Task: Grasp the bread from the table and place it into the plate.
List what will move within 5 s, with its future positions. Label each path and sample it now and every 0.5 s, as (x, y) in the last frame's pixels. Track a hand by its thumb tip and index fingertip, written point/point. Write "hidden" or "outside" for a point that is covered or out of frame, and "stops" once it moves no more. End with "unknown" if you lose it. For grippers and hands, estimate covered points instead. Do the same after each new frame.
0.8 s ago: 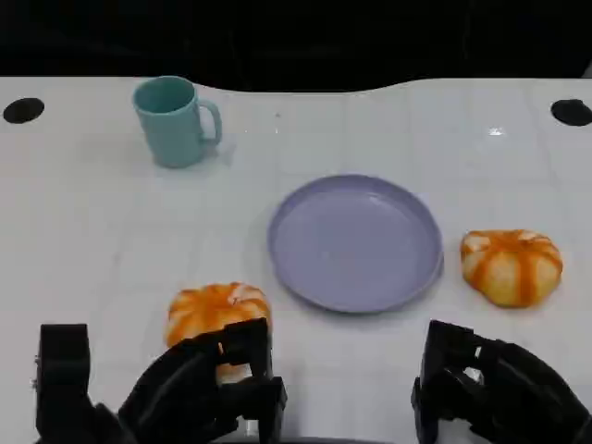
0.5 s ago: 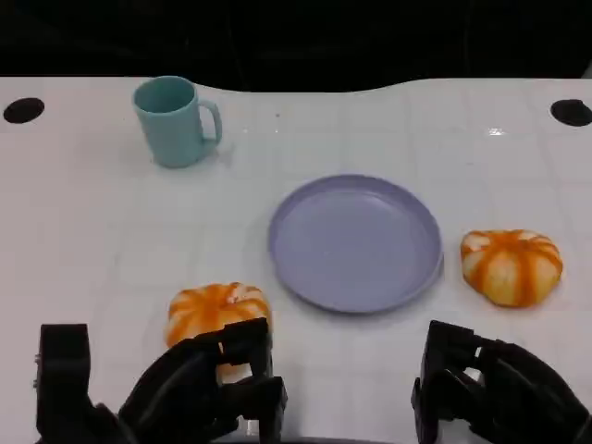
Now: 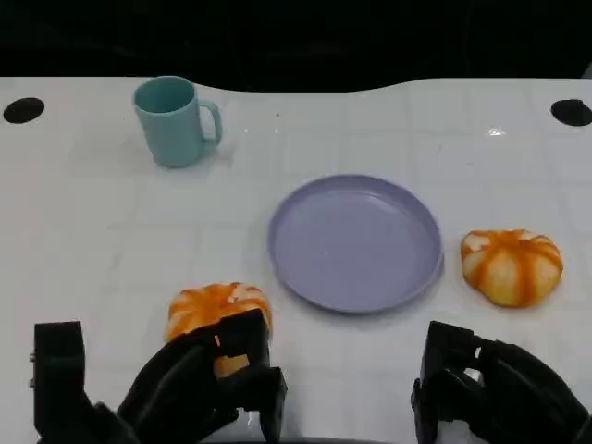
orange striped bread bun: (218, 327) (218, 327) (218, 327) (218, 327) (221, 326) (218, 307) (216, 288) (213, 269) (256, 223) (289, 204) (309, 226)
left robot hand: (272, 438)/(262, 371) (274, 376)/(268, 324) (240, 367)/(265, 260) (225, 383)/(259, 265) (216, 379)/(252, 278) (224, 352)/(244, 265) (232, 326)/(237, 251) (240, 299)/(229, 238) (281, 251)/(279, 191) (309, 232)/(318, 169) (319, 256)/(342, 182)
right robot hand: (427, 441)/(429, 384) (427, 441)/(429, 384) (426, 441)/(427, 383) (424, 441)/(426, 382) (424, 441)/(426, 382) (425, 442)/(427, 383) (426, 442)/(428, 385) (427, 442)/(429, 386) (426, 442)/(427, 389) (424, 442)/(426, 393) (422, 442)/(423, 396)

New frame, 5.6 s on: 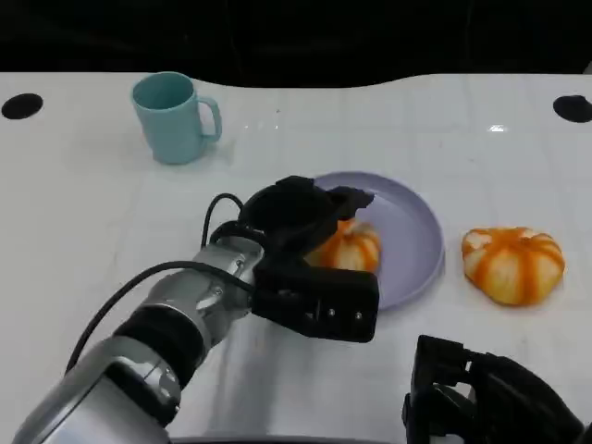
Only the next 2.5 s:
left robot hand: (331, 284)/(371, 197) (316, 293)/(344, 219) (301, 301)/(317, 241) (288, 318)/(293, 267) (281, 368)/(281, 311) (274, 418)/(269, 354)

